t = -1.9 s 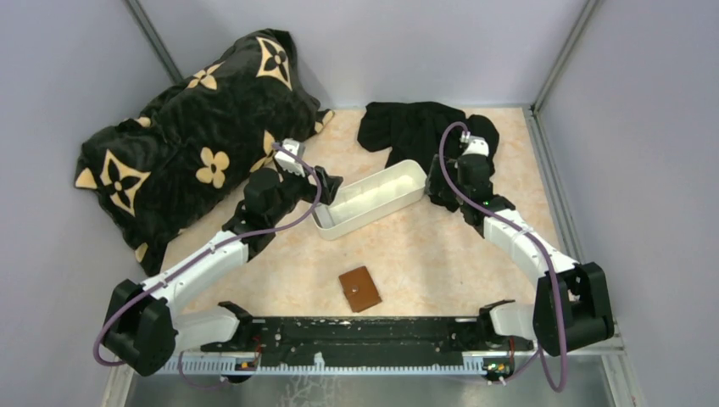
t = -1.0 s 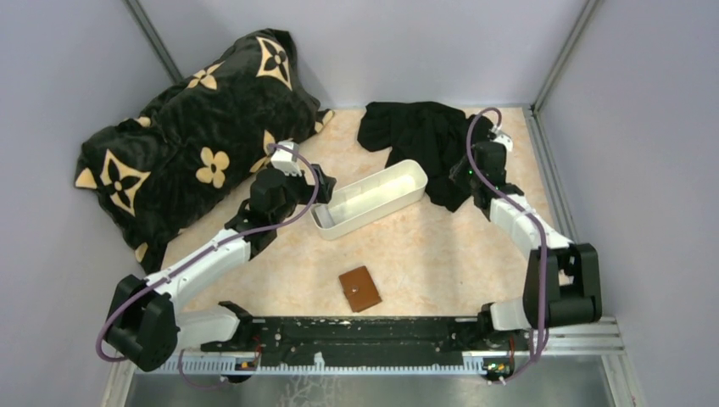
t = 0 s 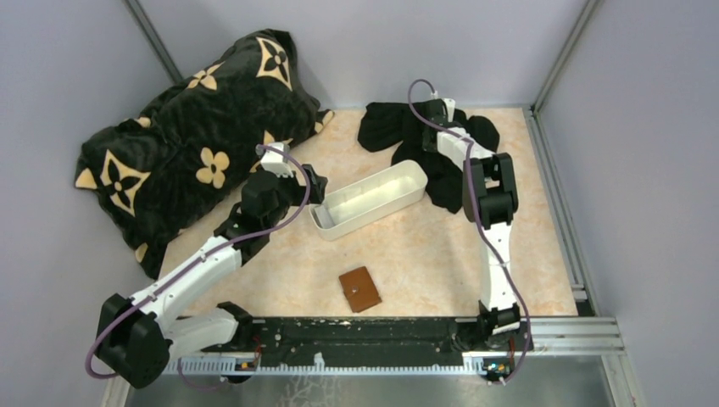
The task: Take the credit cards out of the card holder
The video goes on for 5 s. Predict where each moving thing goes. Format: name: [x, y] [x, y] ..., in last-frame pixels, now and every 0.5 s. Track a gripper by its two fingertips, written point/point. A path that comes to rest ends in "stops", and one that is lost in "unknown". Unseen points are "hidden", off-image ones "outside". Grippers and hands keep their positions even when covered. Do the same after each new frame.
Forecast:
black cloth: [433, 145] [454, 130] [468, 127] [471, 132] [471, 132] [471, 133] [475, 132] [480, 132] [480, 132] [490, 134] [500, 140]
robot's right gripper: [436, 149]/[437, 149] [488, 119]/[489, 119] [475, 85]/[504, 93] [414, 119]/[440, 118] [409, 144]/[434, 140] [437, 150]/[437, 150] [464, 119]/[485, 124] [404, 134]/[426, 133] [411, 153]/[430, 151] [456, 153]/[456, 153] [517, 111]/[521, 113]

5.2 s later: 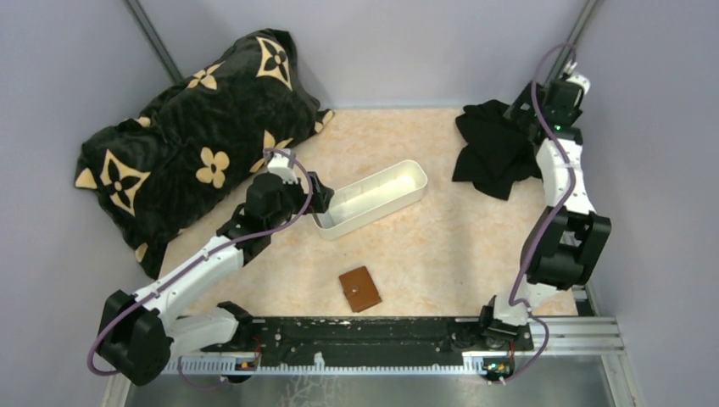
robot's left gripper: [304, 190]/[331, 190] [325, 204]/[350, 207] [324, 201]/[349, 205] [325, 203]/[351, 209] [319, 204]/[346, 210] [310, 204]/[338, 208] stops
robot's right gripper: [511, 111]/[540, 128] [475, 193]/[505, 202] [475, 195]/[506, 202] [459, 199]/[491, 199] stops

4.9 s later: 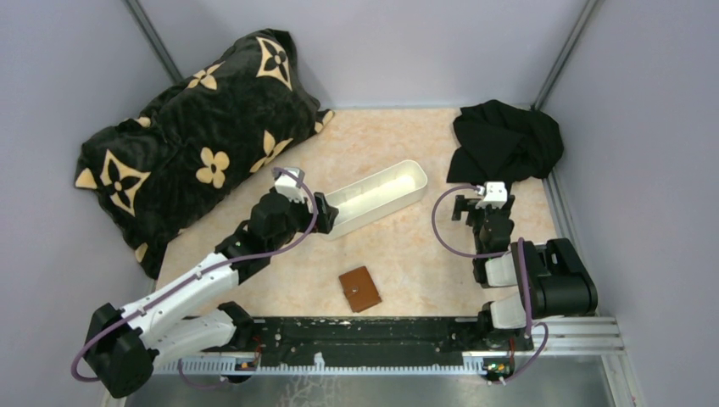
robot's left gripper: [308, 205]/[336, 209] [307, 205]/[336, 209] [306, 210]/[335, 210] [304, 206]/[332, 206] [297, 208]/[327, 207] [308, 197]/[337, 196] [313, 192]/[342, 191] [307, 185]/[337, 184] [314, 186]/[344, 185] [322, 233]/[343, 237] [337, 243]/[360, 251]
robot's right gripper: [460, 195]/[492, 195] [460, 195]/[492, 195] [460, 195]/[492, 195] [460, 195]/[492, 195] [460, 195]/[492, 195] [461, 193]/[493, 193] [419, 149]/[442, 150] [415, 146]/[448, 147] [433, 174]/[442, 173] [429, 166]/[432, 167] [431, 158]/[437, 158]

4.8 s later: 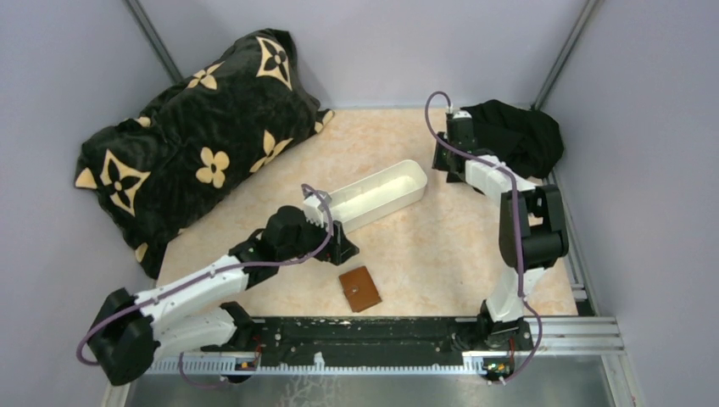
white oblong tray: [368, 199] [367, 193] [354, 192] [348, 193] stops
brown leather card holder: [359, 289] [359, 289] [359, 289] [359, 289] [360, 288] [363, 284] [366, 281] [377, 258] [384, 252] stops
robot's left gripper: [338, 241]/[358, 250] [331, 230]/[357, 235] [326, 221]/[352, 225] [329, 214]/[355, 220] [309, 207]/[336, 210] [284, 219]/[312, 211] [283, 226]/[310, 216] [288, 226]/[316, 217] [324, 228]/[347, 231] [363, 226]/[378, 244] [366, 237]/[379, 258]
robot's right gripper: [434, 163]/[439, 163] [423, 161]/[431, 162] [410, 182]/[418, 183] [420, 173]/[430, 174] [388, 216]/[402, 213] [327, 287]/[355, 270] [354, 295]/[367, 287] [368, 264]/[374, 262] [377, 232]/[385, 231] [394, 252]/[394, 252] [392, 258]/[392, 258]

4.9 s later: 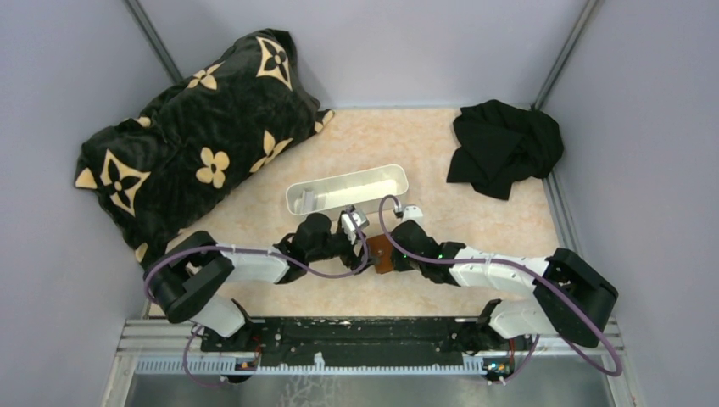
robot's left gripper: [366, 237]/[379, 258] [369, 240]/[378, 254] [375, 239]/[384, 257] [383, 240]/[391, 256] [387, 247]/[388, 248] [388, 248]/[388, 248] [386, 248]/[386, 248] [375, 243]/[375, 243] [356, 246]/[356, 246] [343, 241]/[366, 257] [336, 240]/[360, 255]
robot's right gripper: [391, 257]/[391, 257] [391, 260]/[391, 260] [391, 260]/[391, 260] [398, 259]/[398, 259] [404, 261]/[404, 261] [390, 254]/[390, 254] [383, 257]/[383, 257] [384, 259]/[384, 259] [376, 256]/[389, 256] [378, 253]/[394, 251] [370, 259]/[386, 255]

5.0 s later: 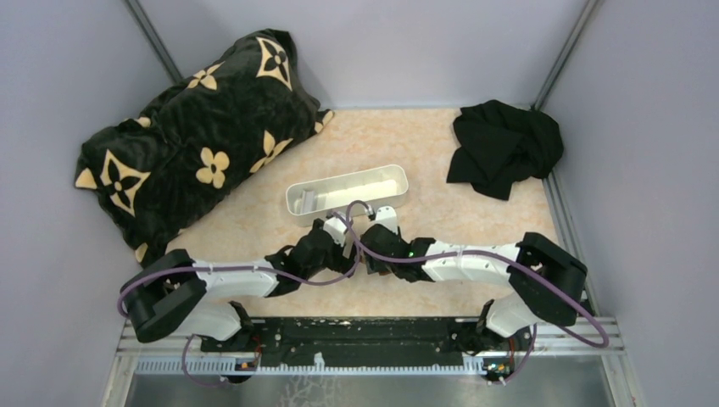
robot's left gripper: [335, 240]/[360, 255] [330, 243]/[355, 255] [324, 245]/[351, 254] [300, 235]/[327, 233] [299, 236]/[326, 234] [303, 237]/[330, 237] [313, 239]/[340, 242] [358, 231]/[381, 242] [359, 233]/[380, 244] [358, 241]/[380, 252] [365, 242]/[387, 253]
robot's right gripper: [370, 260]/[385, 255] [375, 261]/[385, 258] [371, 258]/[381, 255] [372, 263]/[385, 257] [382, 261]/[382, 261] [378, 266]/[378, 266] [381, 257]/[381, 257] [382, 257]/[382, 257] [395, 251]/[395, 251] [402, 252]/[402, 252] [407, 259]/[407, 259]

